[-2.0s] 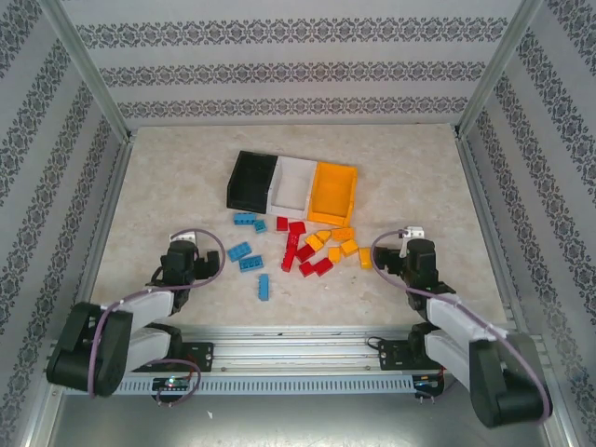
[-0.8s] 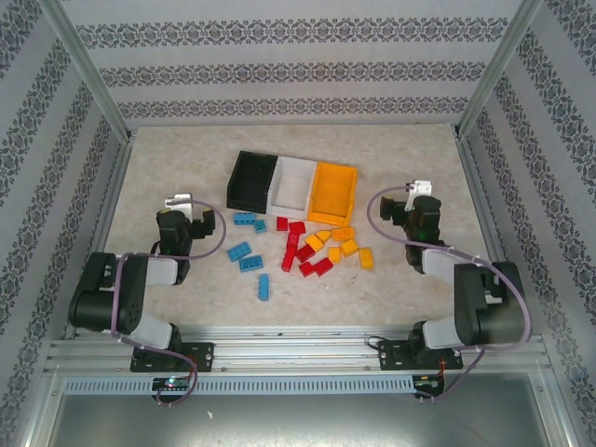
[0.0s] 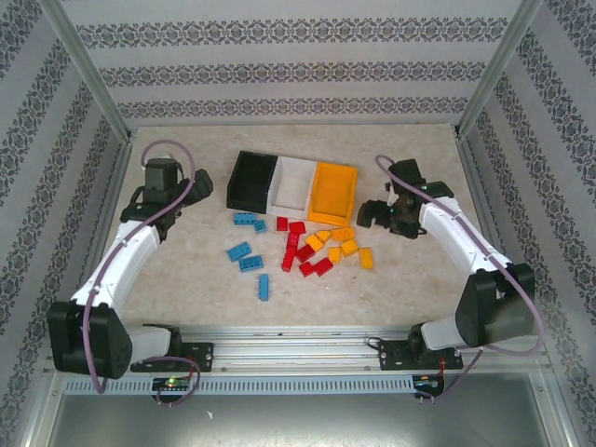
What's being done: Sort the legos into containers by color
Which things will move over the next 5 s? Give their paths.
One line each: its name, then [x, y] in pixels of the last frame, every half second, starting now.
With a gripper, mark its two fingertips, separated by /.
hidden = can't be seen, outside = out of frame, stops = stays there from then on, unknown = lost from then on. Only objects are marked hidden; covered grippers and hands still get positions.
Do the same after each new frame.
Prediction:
white bin: [292, 187] [292, 187] [292, 187] [292, 187] [292, 187] [292, 187] [292, 187] [292, 187] [292, 187] [294, 186] [302, 177]
yellow bin: [332, 194] [332, 194] [332, 194] [332, 194] [332, 194] [332, 194] [332, 194] [332, 194] [332, 194] [334, 191] [342, 178]
long yellow brick: [366, 258] [366, 258] [366, 258] [368, 257] [370, 256] [365, 236] [357, 201] [337, 190] [328, 188] [335, 184] [339, 173]
robot's left gripper: [171, 193]/[202, 180] [212, 211]/[243, 201] [223, 223]/[252, 211] [224, 228]/[253, 216] [224, 228]/[253, 216] [224, 228]/[253, 216] [230, 221]/[258, 209] [231, 218]/[259, 205] [230, 217]/[258, 204] [226, 217]/[254, 203] [219, 216]/[246, 202]
robot's right gripper: [365, 222]/[396, 231] [365, 249]/[396, 257] [365, 252]/[391, 258] [360, 257]/[379, 261] [361, 261]/[375, 262] [368, 254]/[377, 255] [357, 202]/[365, 205] [327, 188]/[334, 190] [324, 191]/[331, 193] [331, 186]/[339, 188] [336, 171]/[346, 174]

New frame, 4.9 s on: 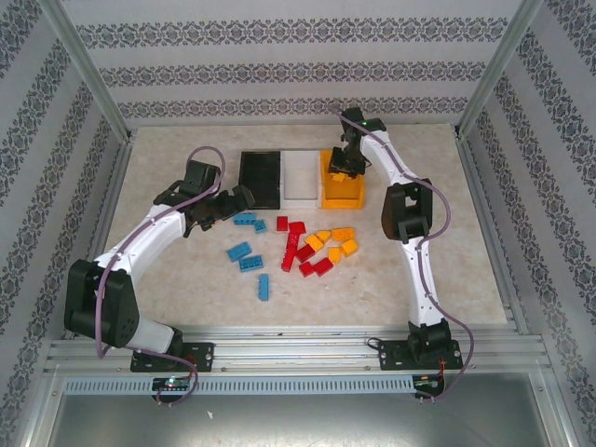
black bin: [260, 180] [264, 168] [263, 169] [262, 184] stops
long yellow brick: [339, 173] [339, 174] [346, 180] [350, 191] hidden hidden hidden hidden [352, 189] stops
small yellow brick: [349, 247] [349, 247] [349, 247] [349, 247] [349, 247] [351, 246] [357, 243] [359, 241] [358, 215] [345, 181] [343, 190]
robot's left gripper: [220, 216]/[248, 202] [223, 216]/[250, 202] [229, 208]/[255, 193] [228, 210]/[253, 195] [233, 213]/[259, 199] [237, 219]/[263, 205] [234, 221]/[260, 206] [234, 221]/[260, 206] [236, 221]/[262, 206] [234, 224]/[261, 210] [232, 223]/[260, 211]
robot's right gripper: [335, 174]/[344, 176] [336, 170]/[353, 174] [339, 175]/[355, 178] [336, 175]/[349, 178] [340, 234]/[357, 235] [339, 248]/[357, 246] [347, 246]/[364, 245] [352, 243]/[362, 243] [350, 215]/[360, 216] [339, 183]/[348, 184] [337, 185]/[349, 186]

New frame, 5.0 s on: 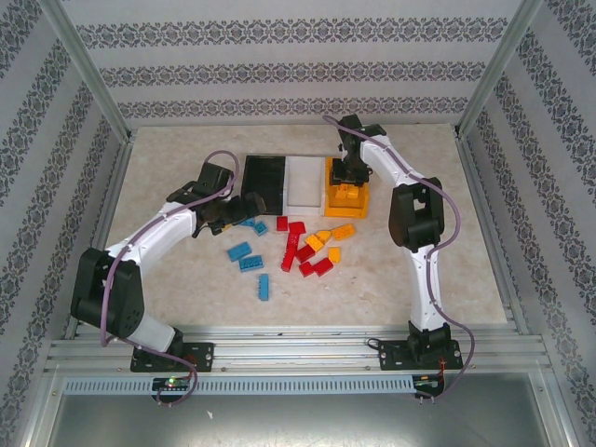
long yellow brick: [343, 231] [343, 231] [343, 231] [343, 232] [346, 232] [346, 231] [348, 230] [353, 187] stops
rounded yellow brick: [323, 236] [323, 236] [323, 236] [323, 236] [321, 235] [314, 226] stops
robot's left gripper: [232, 223]/[260, 210] [235, 220]/[263, 208] [239, 232]/[264, 217] [240, 235]/[264, 219] [239, 233]/[263, 217] [240, 230]/[264, 214] [240, 233]/[265, 216] [240, 229]/[265, 214] [235, 230]/[261, 215] [233, 234]/[260, 224] [229, 253]/[255, 238]
robot's right gripper: [337, 185]/[349, 186] [335, 179]/[350, 180] [333, 207]/[356, 207] [338, 235]/[361, 234] [334, 235]/[357, 234] [333, 235]/[354, 233] [336, 231]/[355, 230] [341, 188]/[359, 190] [340, 176]/[358, 178] [340, 177]/[363, 180] [331, 186]/[355, 187]

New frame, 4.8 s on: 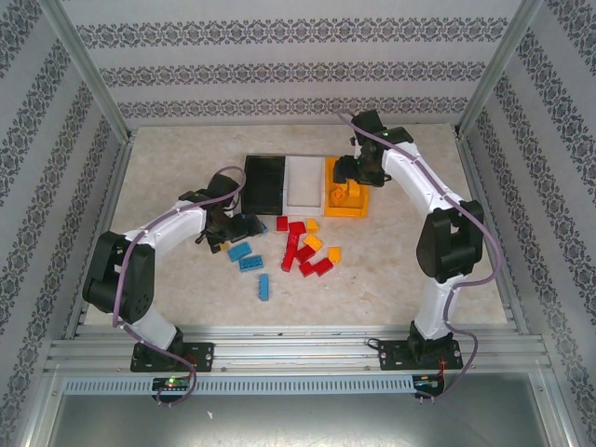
long blue brick: [239, 251] [240, 251] [240, 250] [238, 250] [235, 248] [240, 234] [255, 208] [269, 182] stops
robot's left gripper: [229, 246]/[256, 234] [228, 254]/[254, 238] [228, 255]/[252, 240] [226, 260]/[251, 246] [228, 258]/[245, 249] [226, 219]/[244, 209] [248, 175]/[264, 165] [249, 174]/[270, 162] [231, 206]/[255, 200] [235, 218]/[261, 218] [232, 212]/[259, 214]
robot's right gripper: [340, 180]/[364, 183] [328, 187]/[352, 188] [328, 187]/[351, 189] [326, 189]/[349, 191] [326, 191]/[350, 193] [328, 195]/[351, 197] [336, 208]/[360, 210] [338, 212]/[361, 215] [331, 208]/[354, 212] [319, 209]/[343, 212] [320, 210]/[343, 213]

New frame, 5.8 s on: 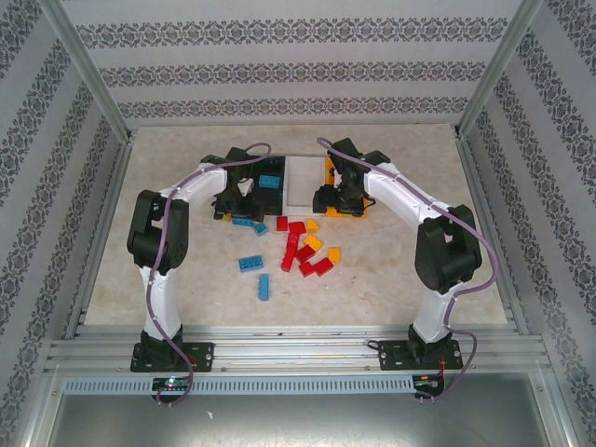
long blue brick: [243, 221] [244, 221] [245, 200] [253, 186] [260, 185] [263, 192] stops
long blue brick: [250, 264] [250, 264] [250, 264] [250, 264] [250, 264] [250, 264] [250, 264] [250, 264] [250, 264] [250, 257] [257, 210]
robot's left gripper: [231, 220]/[256, 222] [233, 220]/[253, 222] [228, 215]/[248, 215] [244, 177]/[264, 176] [246, 181]/[270, 179] [242, 221]/[267, 222] [235, 264]/[264, 257] [240, 265]/[269, 258] [240, 268]/[264, 263] [241, 261]/[262, 258] [249, 205]/[269, 202]
robot's right gripper: [320, 212]/[343, 214] [320, 211]/[343, 215] [319, 211]/[342, 215] [321, 218]/[344, 221] [322, 218]/[346, 221] [322, 217]/[345, 221] [314, 223]/[338, 225] [317, 227]/[340, 229] [317, 228]/[340, 230] [316, 226]/[339, 229] [313, 217]/[336, 221]

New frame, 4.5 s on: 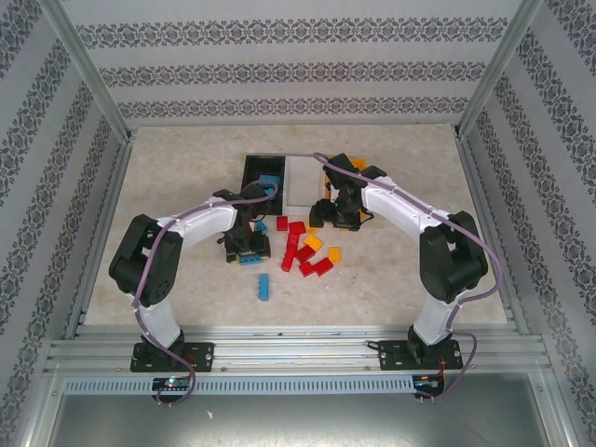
small yellow brick: [334, 254] [334, 254] [334, 254] [334, 254] [334, 254] [334, 254] [335, 255] [343, 250] [352, 191] [341, 180] [341, 183]
long blue brick: [250, 257] [257, 210] [262, 187] [263, 191] [263, 193] [263, 193] [263, 193] [263, 193] [263, 193] [263, 193] hidden
robot's left gripper: [241, 261]/[262, 258] [249, 204]/[270, 201] [253, 187]/[274, 186] [248, 186]/[272, 184] [242, 192]/[267, 190] [236, 202]/[261, 199] [233, 205]/[259, 201] [231, 209]/[257, 206] [235, 220]/[261, 216] [236, 217]/[265, 213] [244, 213]/[271, 207]
robot's right gripper: [316, 226]/[339, 229] [313, 217]/[336, 221] [323, 214]/[345, 219] [322, 212]/[344, 217] [326, 248]/[347, 248] [326, 255]/[345, 254] [328, 255]/[344, 254] [339, 248]/[348, 248] [346, 187]/[354, 188] [336, 172]/[353, 175] [329, 185]/[350, 188]

